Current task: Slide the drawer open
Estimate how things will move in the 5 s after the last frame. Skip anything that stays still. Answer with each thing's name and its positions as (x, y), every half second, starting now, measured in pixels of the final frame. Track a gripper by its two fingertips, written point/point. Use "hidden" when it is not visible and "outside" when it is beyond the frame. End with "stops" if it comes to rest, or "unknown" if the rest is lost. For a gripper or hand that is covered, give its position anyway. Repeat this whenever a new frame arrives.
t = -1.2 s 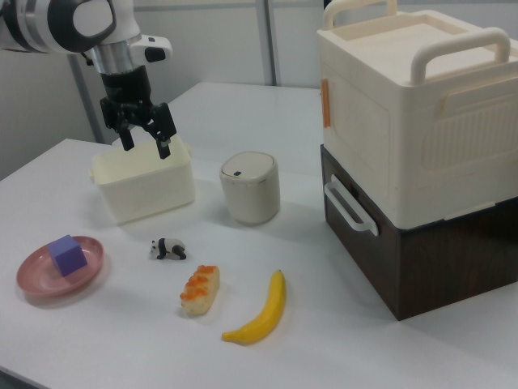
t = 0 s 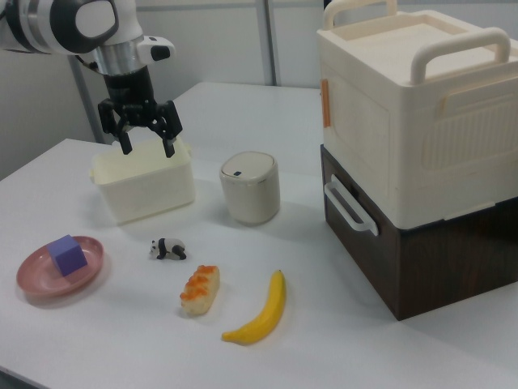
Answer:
wooden drawer with white handle: (361, 209) (361, 209) (361, 209) (361, 209) (361, 209) (361, 209) (359, 209) (357, 210) (356, 210) (351, 212) (342, 214)
gripper: (170, 156)/(131, 153) (188, 159)/(143, 164) (227, 161)/(183, 171) (278, 178)/(239, 194) (320, 185)/(283, 206) (342, 200)/(310, 221) (347, 204)/(319, 224) (342, 208)/(334, 215) (340, 210)/(335, 214) (335, 211)/(330, 215) (314, 214)/(309, 218)

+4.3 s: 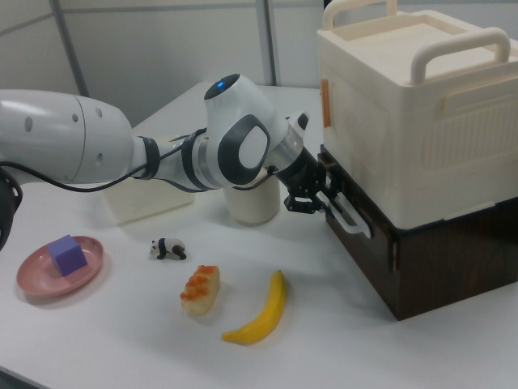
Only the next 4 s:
wooden drawer with white handle: (355, 211) (346, 213) (337, 215) (330, 217) (325, 218) stops
dark wooden cabinet: (424, 227) (420, 227) (416, 226) stops
large cream box with handles: (424, 115) (420, 115) (415, 115) stops
gripper: (339, 210)/(334, 214) (326, 213)/(321, 218) (304, 213)/(299, 217) (295, 215)/(290, 219) (286, 212)/(274, 221) (261, 192)/(227, 215) (186, 174)/(149, 179) (171, 165)/(137, 162) (171, 170)/(137, 166)

